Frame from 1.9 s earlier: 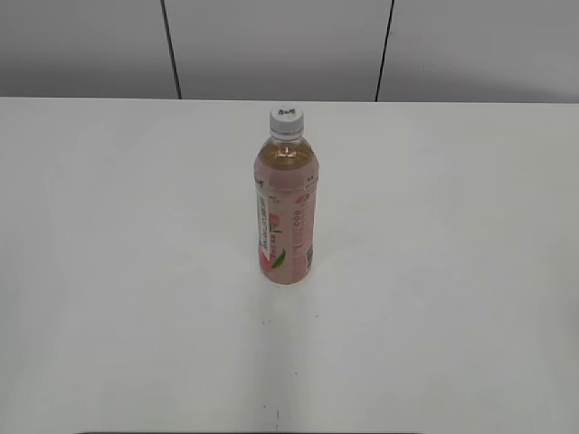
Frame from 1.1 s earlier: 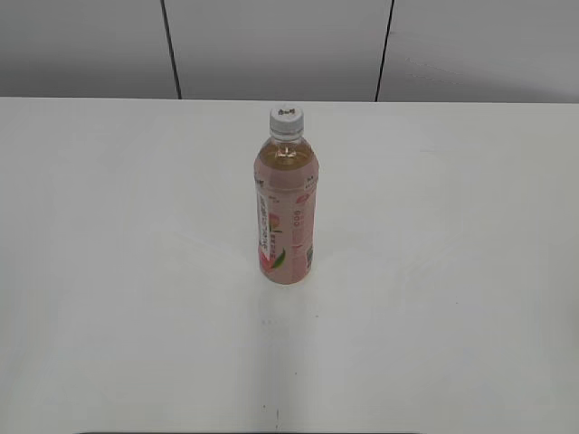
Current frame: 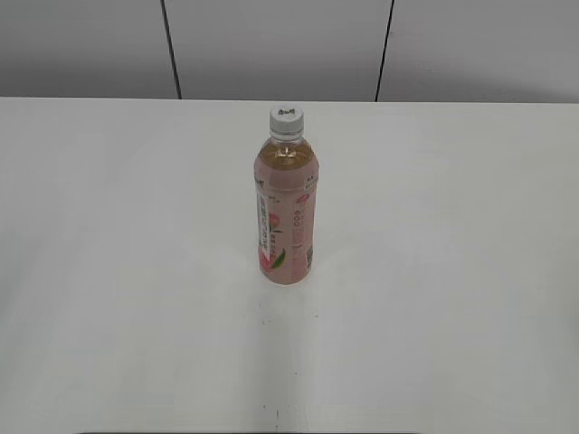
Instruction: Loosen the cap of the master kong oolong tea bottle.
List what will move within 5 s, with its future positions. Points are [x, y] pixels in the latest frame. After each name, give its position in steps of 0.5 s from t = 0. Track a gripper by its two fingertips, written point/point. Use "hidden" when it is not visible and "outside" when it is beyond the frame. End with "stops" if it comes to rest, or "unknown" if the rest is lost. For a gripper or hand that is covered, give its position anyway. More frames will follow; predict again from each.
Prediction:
pink-labelled oolong tea bottle: [286, 204] [286, 204] [286, 204] [286, 204] [286, 204] [286, 204] [286, 204] [287, 204] [288, 205] [284, 200] [264, 186]
white bottle cap: [287, 119] [287, 119] [287, 119] [287, 119] [287, 119] [287, 119] [287, 119] [287, 119] [288, 120] [285, 113] [262, 95]
robot's left gripper: outside outside outside [102, 221]/[117, 233] [172, 178]/[196, 208] [229, 178]/[255, 209] [256, 183]/[281, 214] [281, 186]/[307, 218] [303, 191]/[322, 214] [299, 185]/[318, 207] [268, 171]/[286, 195]

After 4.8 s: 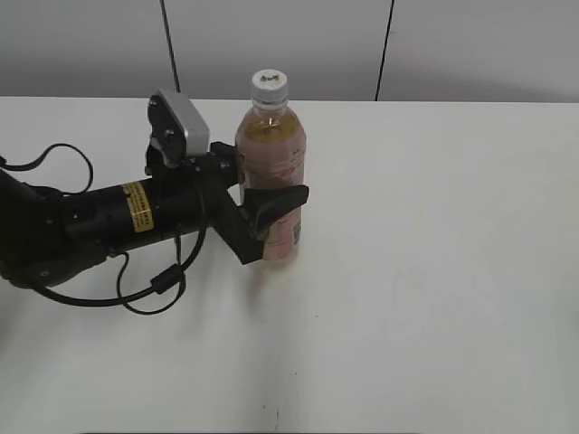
pink-labelled oolong tea bottle: [271, 175] [247, 209] [237, 227] [231, 233] [224, 235] stops
white bottle cap: [270, 85] [247, 117] [237, 135] [225, 144] [213, 148] stops
robot's left gripper: [288, 162]/[306, 186] [252, 204]/[269, 229] [254, 212]/[270, 236] [252, 215]/[268, 241] [241, 219]/[258, 244] stops
robot's right gripper: outside outside outside outside outside outside outside outside [406, 117]/[441, 113] [215, 114]/[252, 107] [196, 135]/[235, 126]

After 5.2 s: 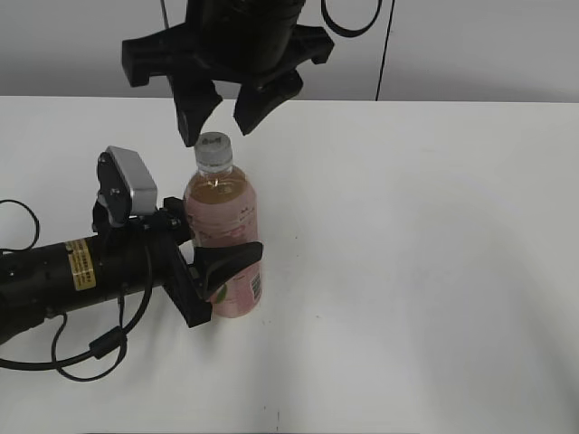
robot's right gripper: [192, 136]/[239, 126] [192, 152]/[237, 141] [202, 156]/[222, 140] [208, 164]/[205, 139] [166, 123]/[187, 77] [153, 86]/[219, 76] [178, 138]/[237, 126] [187, 153]/[235, 143] [206, 158]/[219, 138] [217, 160]/[210, 135] [195, 162]/[215, 114]

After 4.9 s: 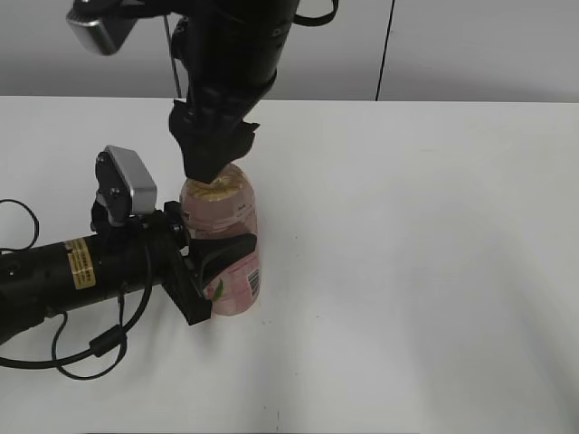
white bottle cap: [210, 146] [210, 146] [210, 146] [211, 145] [209, 144] [209, 140] [292, 187] [421, 263] [493, 312] [479, 321] [470, 326]
robot's right gripper: [205, 171]/[217, 121] [156, 107]/[223, 97] [182, 146]/[239, 136] [196, 144]/[226, 138] [207, 152]/[209, 128] [212, 151]/[205, 126] [262, 85]/[282, 69] [438, 212]/[462, 202] [476, 328]/[500, 320] [460, 330]/[482, 323] [454, 328]/[481, 321]

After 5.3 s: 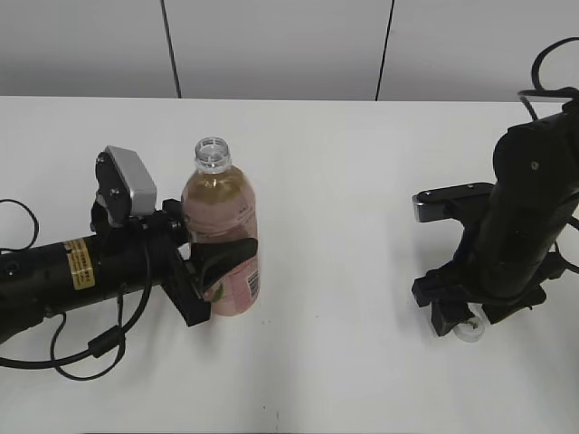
robot's left gripper: [242, 221]/[255, 243] [238, 218]/[257, 248] [218, 235]/[241, 266] [194, 252]/[219, 284] [174, 249]/[198, 284] [147, 198]/[177, 231] [130, 188]/[163, 216] [118, 219]/[152, 242] [41, 165]/[81, 174] outside outside
robot's right gripper: [442, 332]/[486, 320] [439, 314]/[485, 301] [440, 304]/[487, 292] [445, 298]/[492, 285] [449, 304]/[496, 290] [516, 305]/[568, 298] [563, 310]/outside outside outside outside outside

